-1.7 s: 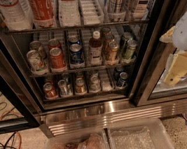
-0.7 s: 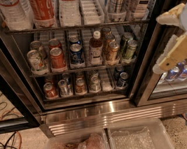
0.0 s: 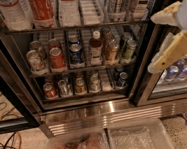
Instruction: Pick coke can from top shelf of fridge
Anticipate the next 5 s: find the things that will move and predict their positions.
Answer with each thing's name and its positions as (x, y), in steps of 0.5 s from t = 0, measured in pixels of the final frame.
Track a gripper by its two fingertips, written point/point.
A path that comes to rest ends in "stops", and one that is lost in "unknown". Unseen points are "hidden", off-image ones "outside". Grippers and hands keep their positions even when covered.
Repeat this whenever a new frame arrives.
yellow two-finger gripper: (150, 70)/(151, 18) (139, 67)/(148, 17) (113, 61)/(126, 9) (90, 56)/(106, 1) (80, 58)/(101, 6) (67, 61)/(93, 13) (56, 64)/(86, 20) (46, 65)/(81, 24) (37, 60)/(76, 20) (30, 57)/(73, 19) (27, 56)/(73, 20)

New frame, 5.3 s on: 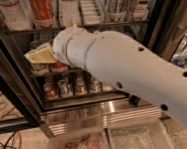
yellow two-finger gripper: (25, 56)/(72, 21) (25, 53)/(72, 21) (22, 49)/(65, 21) (21, 45)/(62, 18) (21, 36)/(60, 13) (17, 28)/(59, 7) (20, 19)/(51, 6) (22, 18)/(51, 6) (22, 21)/(51, 8) (23, 14)/(53, 3) (24, 13)/(54, 3)

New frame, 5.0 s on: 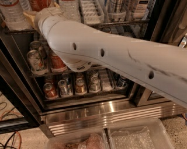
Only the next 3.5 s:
red Coca-Cola can: (42, 9) (41, 9) (40, 8) (40, 8) (39, 8) (32, 1) (14, 1) (17, 12)
yellow two-finger gripper: (24, 13)/(54, 3) (24, 12)/(53, 3) (27, 12)/(52, 4) (27, 12)/(51, 4) (27, 12)/(51, 3) (18, 4)/(44, 0) (1, 2)/(28, 0) (3, 23)/(30, 6)

